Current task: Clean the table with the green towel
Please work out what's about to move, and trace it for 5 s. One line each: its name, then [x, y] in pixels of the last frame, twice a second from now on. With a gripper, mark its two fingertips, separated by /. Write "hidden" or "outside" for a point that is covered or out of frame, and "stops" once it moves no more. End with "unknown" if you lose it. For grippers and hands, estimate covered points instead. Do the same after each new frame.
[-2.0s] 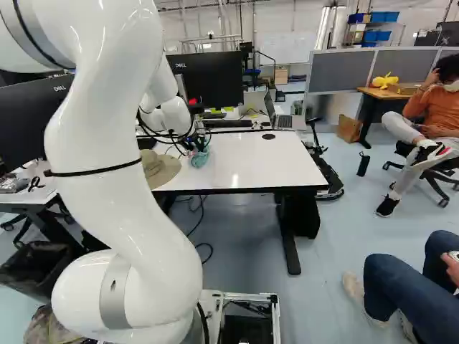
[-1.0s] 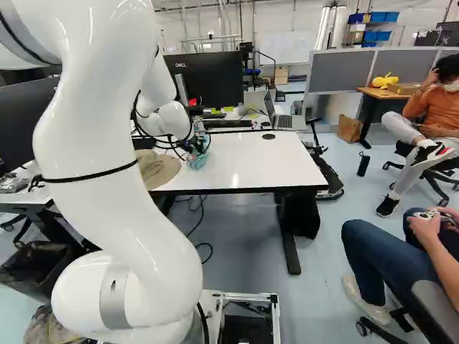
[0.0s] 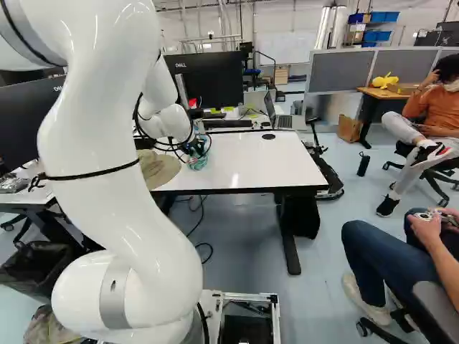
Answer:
green towel: [198, 160] [198, 160] [195, 160] [192, 162] [193, 166] [203, 167] [208, 162] [204, 162] [197, 164] [196, 166] [202, 165]
robot's right gripper: [199, 157]/[203, 156] [199, 157]/[203, 156] [197, 156]/[201, 155] [191, 160]/[195, 159] [195, 163]/[200, 162] [205, 163]/[210, 162] [211, 158]/[215, 158] [206, 155]/[210, 155] [197, 158]/[201, 157] [197, 162]/[202, 162] [207, 161]/[211, 161]

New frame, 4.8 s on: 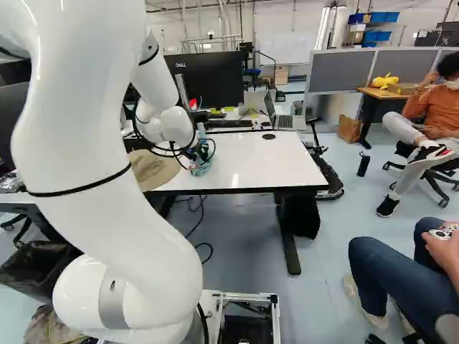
green towel: [201, 166] [204, 163] [206, 161] [205, 159] [204, 157] [211, 153] [221, 151] [232, 150] [244, 150] [256, 150] [267, 150]
robot's right gripper: [203, 162]/[207, 162] [208, 158]/[212, 158] [207, 155]/[211, 154] [206, 155]/[210, 154] [204, 156]/[209, 155] [212, 150]/[217, 149] [223, 148]/[228, 148] [234, 148]/[239, 148] [246, 148]/[251, 148] [258, 148]/[262, 149] [269, 148]/[275, 149]

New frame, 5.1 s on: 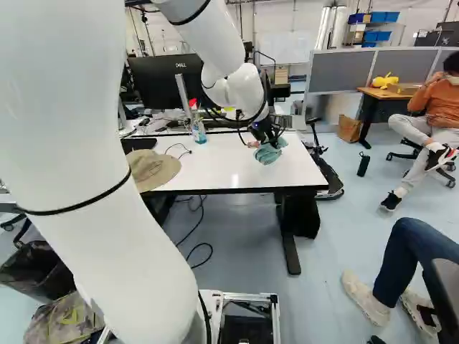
green towel: [270, 150] [282, 150] [292, 152] [292, 155] [293, 161] stops
robot's right gripper: [272, 148]/[277, 149] [284, 148]/[289, 149] [295, 149]/[300, 150] [291, 148]/[305, 150] [282, 144]/[314, 149] [278, 144]/[310, 149] [269, 145]/[300, 149] [254, 146]/[284, 150] [234, 150]/[264, 153] [216, 155]/[246, 157] [204, 160]/[235, 161]

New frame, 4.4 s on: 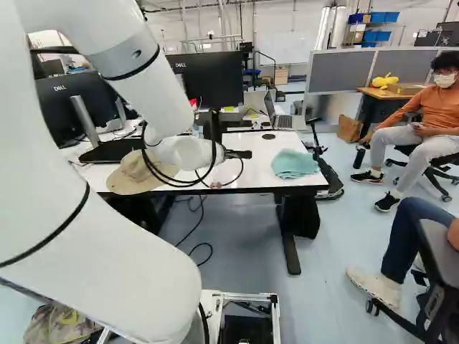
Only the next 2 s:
robot's right gripper: [220, 154]/[249, 156] [206, 160]/[237, 161] [199, 163]/[230, 164] stops

